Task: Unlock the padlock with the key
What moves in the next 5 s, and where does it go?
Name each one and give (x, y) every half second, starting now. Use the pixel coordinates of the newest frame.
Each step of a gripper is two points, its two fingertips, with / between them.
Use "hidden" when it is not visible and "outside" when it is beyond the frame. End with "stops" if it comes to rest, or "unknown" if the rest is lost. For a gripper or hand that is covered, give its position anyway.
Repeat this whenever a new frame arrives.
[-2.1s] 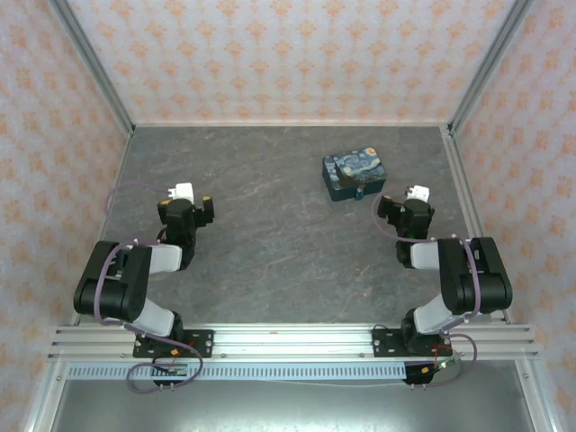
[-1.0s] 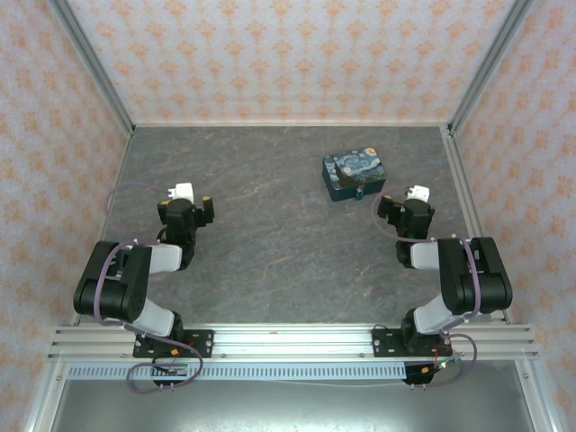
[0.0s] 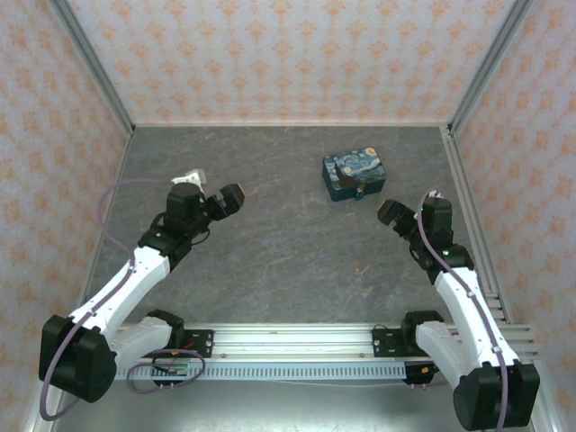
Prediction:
robot's left gripper: (211, 201)/(237, 189) (235, 218)/(260, 208) (240, 218)/(265, 208) (239, 217)/(264, 207) (239, 216)/(264, 206) (238, 217)/(264, 206) (236, 217)/(263, 207) (238, 208)/(264, 196) (259, 197)/(279, 186) (287, 194)/(301, 189) (308, 201)/(317, 198)
robot's right gripper: (387, 207)/(414, 223) (376, 236)/(398, 251) (359, 260)/(378, 267) (349, 267)/(363, 270) (352, 271)/(363, 272) (355, 271)/(360, 271) (357, 268)/(358, 268) (355, 246)/(355, 246) (333, 208)/(333, 207) (318, 207)/(318, 207) (315, 208)/(315, 208)

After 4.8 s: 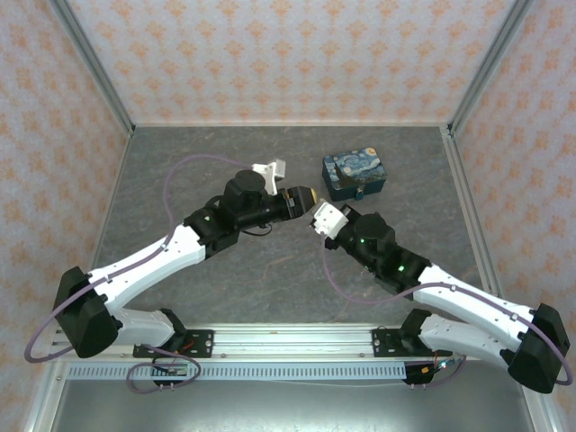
small metal key: hidden hidden hidden hidden (320, 213) (320, 213) (320, 213) (320, 213) (320, 213) (334, 216) (350, 220)
robot's left gripper: (304, 199)/(315, 195) (312, 201)/(317, 199) (311, 199)/(311, 199) (306, 196)/(306, 196) (317, 204)/(317, 204) (321, 206)/(321, 206) (321, 205)/(321, 205) (321, 204)/(321, 204) (321, 204)/(321, 205) (291, 176)/(316, 187) (302, 188)/(328, 183)
robot's right gripper: (316, 207)/(316, 207) (315, 208)/(315, 208) (310, 220)/(318, 210) (311, 241)/(323, 223) (325, 222)/(329, 210) (321, 219)/(323, 211) (318, 219)/(318, 213) (320, 216)/(320, 213) (320, 215)/(320, 215) (335, 221)/(335, 221) (357, 225)/(358, 225)

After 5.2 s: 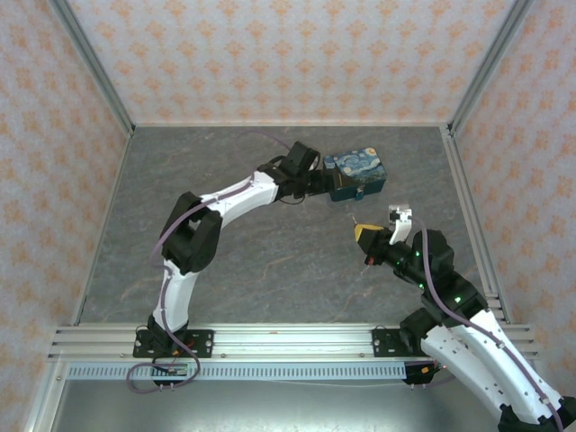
small metal key: (355, 221) (354, 221) (354, 221) (352, 223) (350, 225) (348, 227) (342, 227) (329, 223) (316, 214) (303, 205) (303, 206)
small teal padlock: (359, 193) (352, 199) (346, 205) (334, 212) (320, 219) (304, 221) (293, 223) (293, 223) hidden hidden hidden
blue Starry Night tin box: (355, 174) (351, 179) (348, 183) (337, 190) (323, 196) (314, 201) (310, 206) stops
robot's left gripper: (312, 189)/(335, 183) (318, 191)/(340, 184) (308, 195)/(331, 189) (286, 205)/(309, 198) (273, 213)/(298, 206) (255, 207)/(280, 199) (240, 197)/(267, 192) (273, 219)/(291, 221) (280, 222)/(296, 224) (283, 222)/(298, 224) (289, 222)/(302, 224)
robot's right gripper: (358, 227)/(358, 227) (358, 228)/(358, 228) (358, 229)/(358, 229) (355, 230)/(355, 230) (353, 232)/(353, 232) (352, 233)/(352, 233) (348, 234)/(348, 234) (325, 228)/(325, 228) (307, 205)/(307, 205) stops

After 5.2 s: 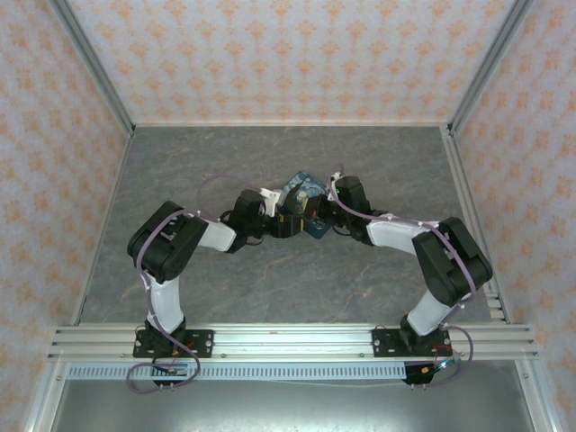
small metal key: (303, 206) (303, 206) (302, 207) (301, 207) (305, 207) (321, 214) (322, 242) (316, 245) (312, 241) (311, 237) (309, 235)
robot's left gripper: (291, 221)/(303, 224) (293, 222)/(303, 224) (297, 224)/(305, 226) (298, 226)/(305, 227) (298, 226)/(303, 227) (300, 231)/(304, 230) stops
robot's right gripper: (306, 206)/(306, 206) (305, 206)/(305, 206) (304, 206)/(304, 206) (303, 207)/(303, 207) (304, 207)/(304, 207) (329, 220)/(329, 220) (327, 247)/(327, 247) (318, 248)/(318, 248) (317, 246)/(317, 246) (315, 241)/(315, 241) (314, 239)/(314, 239)

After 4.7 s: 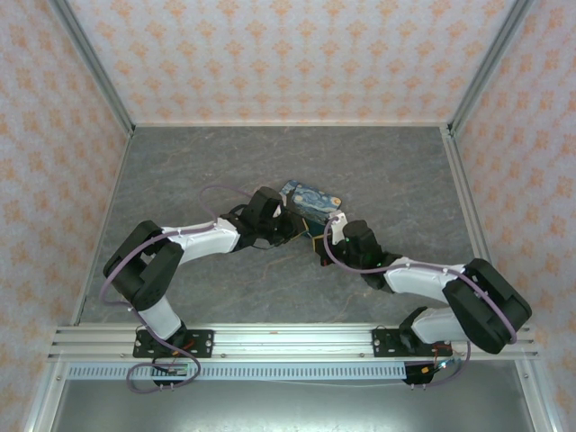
robot's left gripper: (302, 231)/(305, 229) (302, 231)/(305, 229) (302, 231)/(305, 229) (302, 228)/(305, 226) (302, 228)/(305, 225) (301, 227)/(304, 225) (303, 227)/(306, 225) (304, 228)/(307, 226) (309, 236)/(312, 234) (300, 242)/(313, 234) (291, 242)/(301, 232)

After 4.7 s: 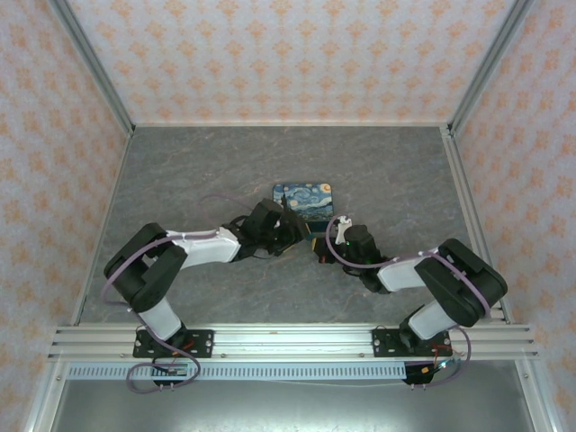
robot's left gripper: (294, 243)/(307, 234) (295, 238)/(304, 228) (299, 240)/(306, 231) (302, 240)/(307, 234) (304, 239)/(308, 232) (306, 236)/(307, 233) stops
robot's right gripper: (314, 241)/(314, 241) (313, 240)/(313, 240) (312, 240)/(312, 240) (312, 240)/(312, 240) (311, 240)/(311, 240) (311, 238)/(312, 239) (318, 233)/(328, 237) (326, 234)/(340, 225) (325, 254)/(333, 238) (316, 248)/(322, 236) (311, 242)/(315, 233)

